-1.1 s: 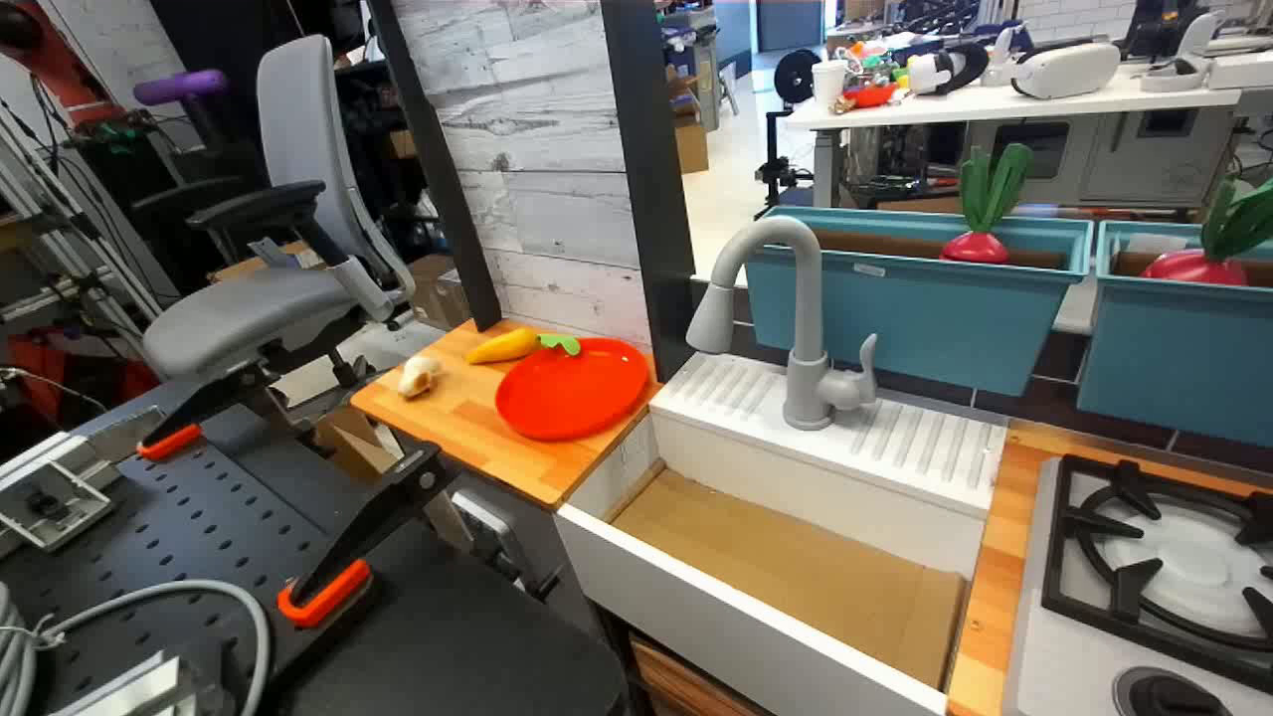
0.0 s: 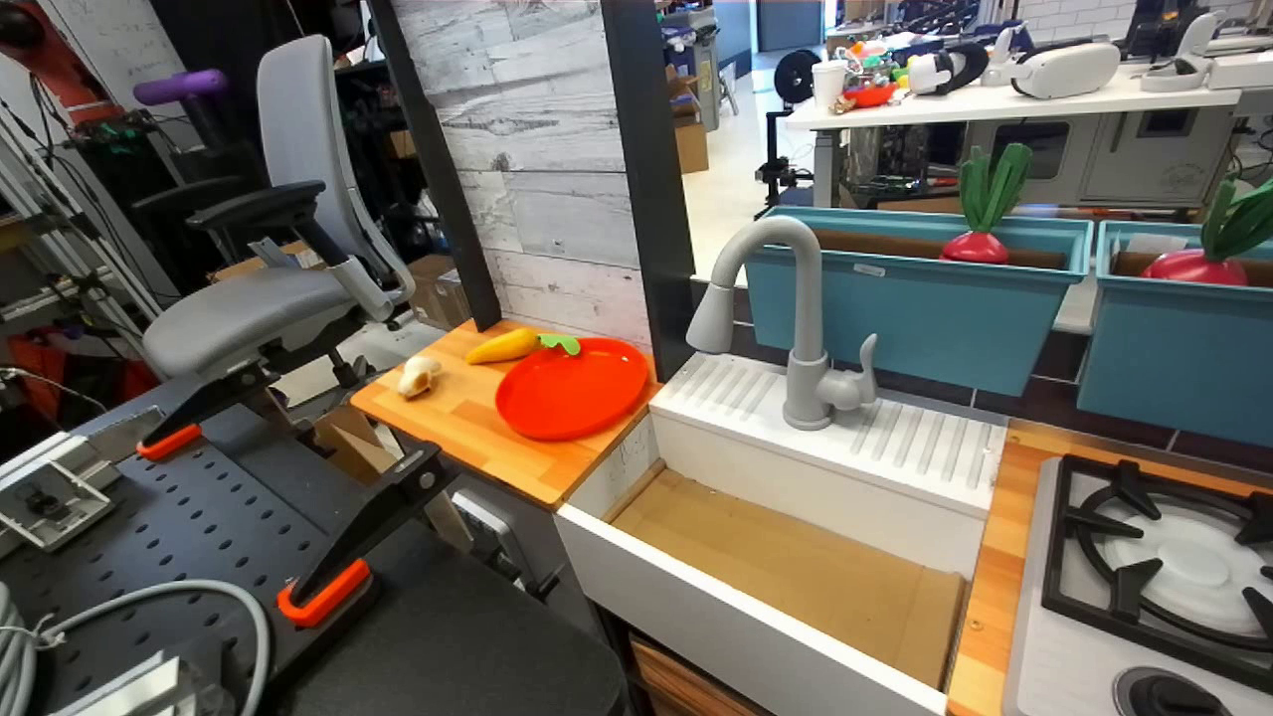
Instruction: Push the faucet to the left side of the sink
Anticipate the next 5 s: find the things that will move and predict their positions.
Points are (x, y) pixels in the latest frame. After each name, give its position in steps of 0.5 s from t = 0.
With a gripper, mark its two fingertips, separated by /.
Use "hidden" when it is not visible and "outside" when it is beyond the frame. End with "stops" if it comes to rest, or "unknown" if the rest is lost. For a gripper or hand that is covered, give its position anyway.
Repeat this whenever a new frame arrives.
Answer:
gripper: outside outside outside outside (570, 75)/(520, 63) (683, 225)/(638, 187) (729, 316)/(693, 267) (730, 307)/(697, 265) (737, 291)/(704, 252) (732, 306)/(715, 285) (721, 302)/(714, 289)

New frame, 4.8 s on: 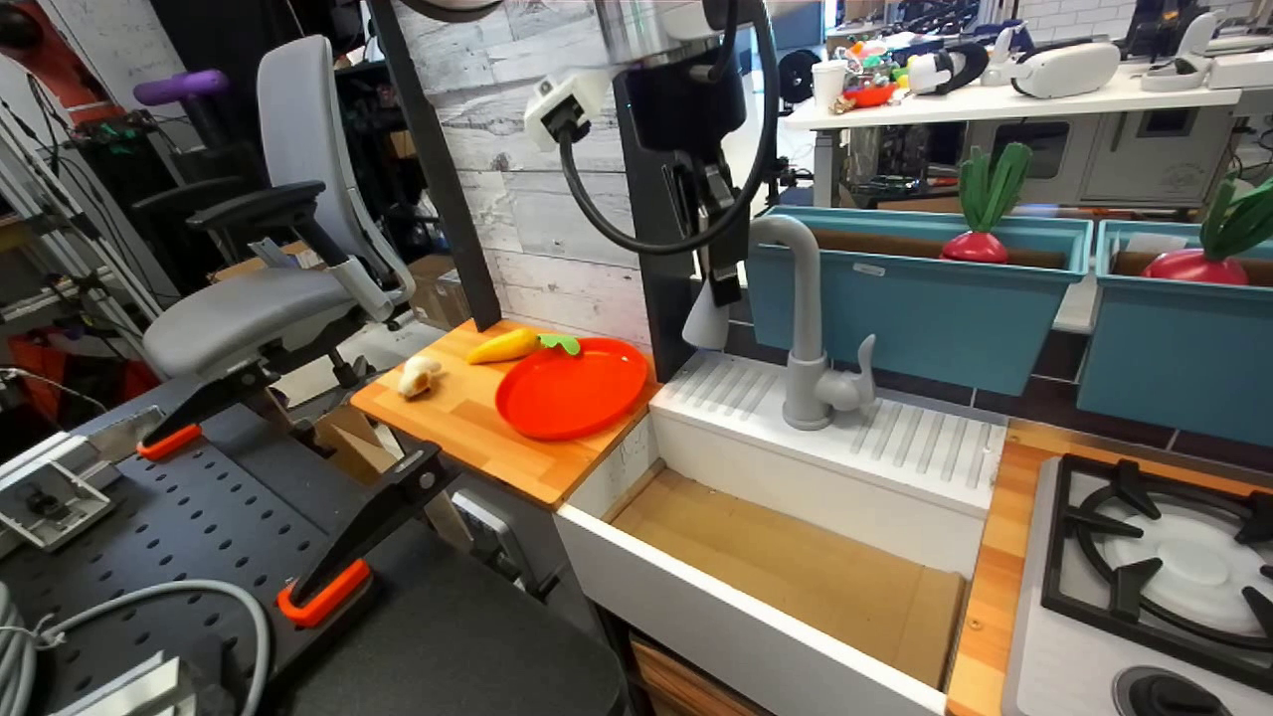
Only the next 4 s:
gripper: (728, 303)/(718, 291) (716, 298)/(710, 283) (712, 292)/(708, 277) (714, 289)/(710, 273) (711, 279)/(710, 263) (711, 264)/(712, 243) (703, 207)/(701, 159) (677, 132)/(673, 81) (623, 97)/(616, 45)

